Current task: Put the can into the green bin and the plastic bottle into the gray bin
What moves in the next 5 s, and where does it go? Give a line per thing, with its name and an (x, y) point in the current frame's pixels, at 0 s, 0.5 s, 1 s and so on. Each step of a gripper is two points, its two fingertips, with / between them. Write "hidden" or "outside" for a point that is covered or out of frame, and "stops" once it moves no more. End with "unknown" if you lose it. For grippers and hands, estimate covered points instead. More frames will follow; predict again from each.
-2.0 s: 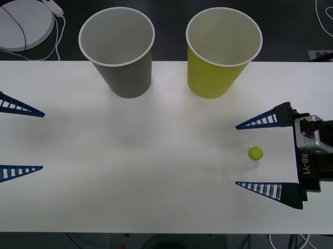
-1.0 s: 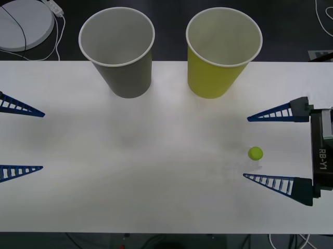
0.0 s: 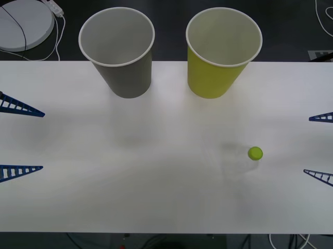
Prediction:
robot's right gripper: (306, 170)/(310, 121) (325, 170)/outside (322, 177)/(331, 137) (307, 182)/(314, 144) (290, 181)/(296, 145) (272, 179)/(278, 143) (257, 179)/(262, 143) (245, 178)/(249, 142) (234, 178)/(238, 142) (232, 173)/(235, 147) (233, 163)/(233, 158)

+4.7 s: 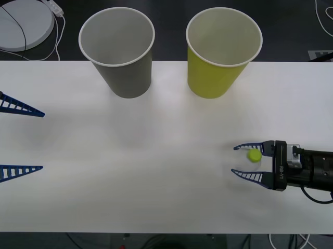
clear plastic bottle with green cap: (247, 162) (252, 162) (256, 162) (271, 157) (286, 149) (288, 137) (279, 122) (268, 103) (261, 86) (248, 67) (230, 48)
robot's right gripper: (232, 169)/(234, 152) (233, 163)/(234, 158) (244, 162)/(244, 157) (257, 156)/(258, 150) (272, 145)/(273, 140) (276, 131)/(278, 126) (262, 116)/(264, 111) (248, 98)/(251, 93) (244, 80)/(246, 75) (229, 61)/(231, 57) (211, 44)/(213, 40)

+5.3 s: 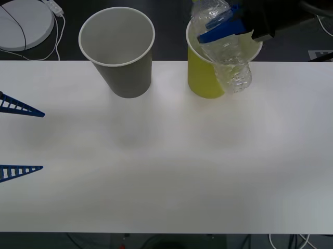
clear plastic bottle with green cap: (220, 40) (204, 27) (186, 16) (168, 10) (152, 7) (138, 7) (124, 6) (114, 7) (111, 7) (115, 47) (116, 54)
robot's right gripper: (200, 34)/(203, 31) (186, 21)/(189, 18) (168, 8)/(171, 6) outside outside outside outside outside outside outside outside

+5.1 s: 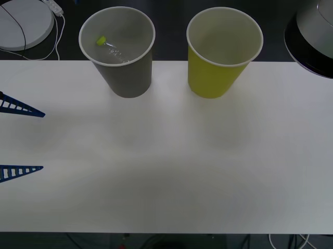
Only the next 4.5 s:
robot's right gripper: outside (95, 0)/outside (112, 4)/outside (136, 17)/outside (166, 38)/(178, 11) (197, 63)/(203, 29) (224, 92)/(228, 52) (248, 127)/(251, 81) (265, 159)/(263, 109) (285, 179)/(278, 128)

